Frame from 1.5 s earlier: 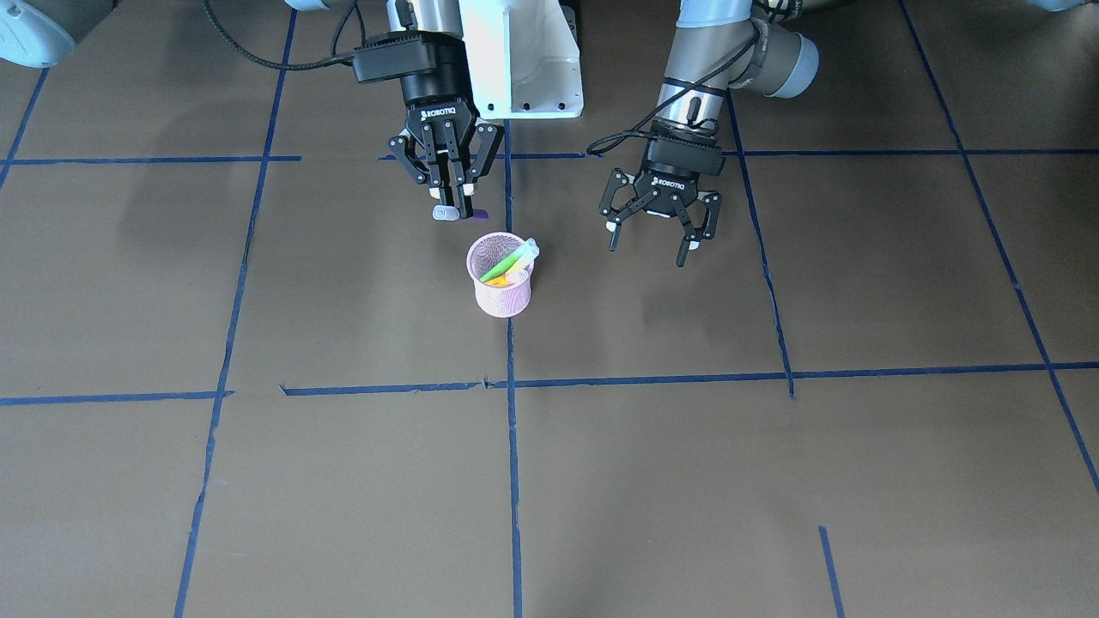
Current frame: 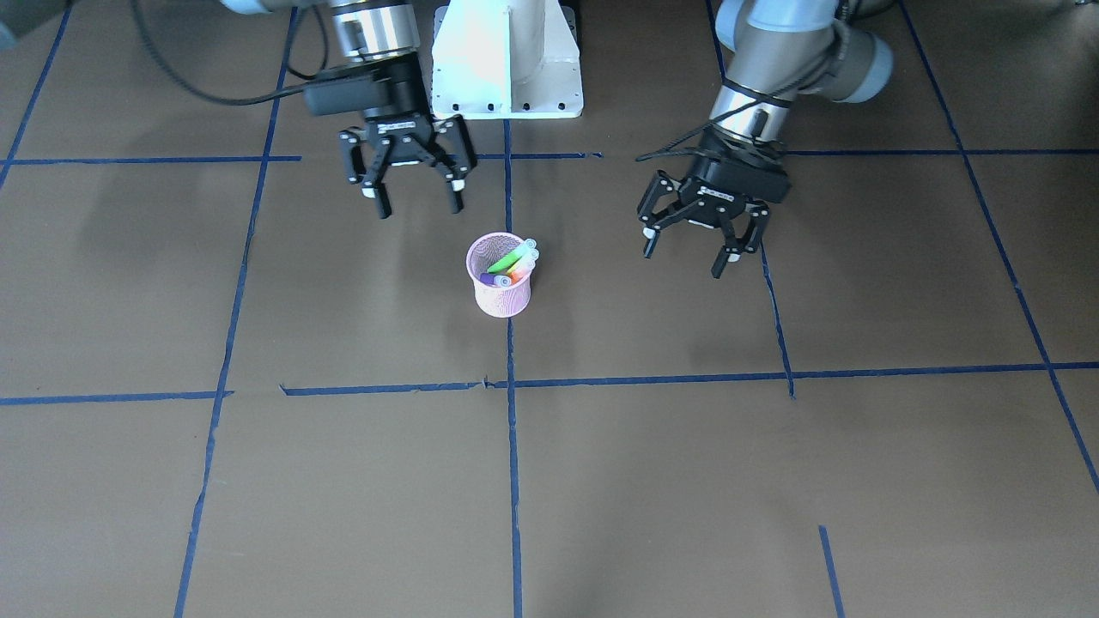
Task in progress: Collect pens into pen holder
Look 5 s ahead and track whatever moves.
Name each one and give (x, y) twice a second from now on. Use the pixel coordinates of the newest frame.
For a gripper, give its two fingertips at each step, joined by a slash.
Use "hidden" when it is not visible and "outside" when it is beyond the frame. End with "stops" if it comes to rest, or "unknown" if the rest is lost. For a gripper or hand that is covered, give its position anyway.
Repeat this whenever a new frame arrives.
robot's left gripper: (711, 276)/(648, 257) (809, 293)/(743, 272) (941, 286)/(869, 274) (1073, 244)/(1001, 241) outside/(1072, 206) outside/(1076, 200) outside/(1077, 198) outside/(1079, 199) outside outside outside
robot's right gripper: (460, 211)/(393, 218) (297, 244)/(224, 250) (117, 260)/(38, 270) outside outside outside stops

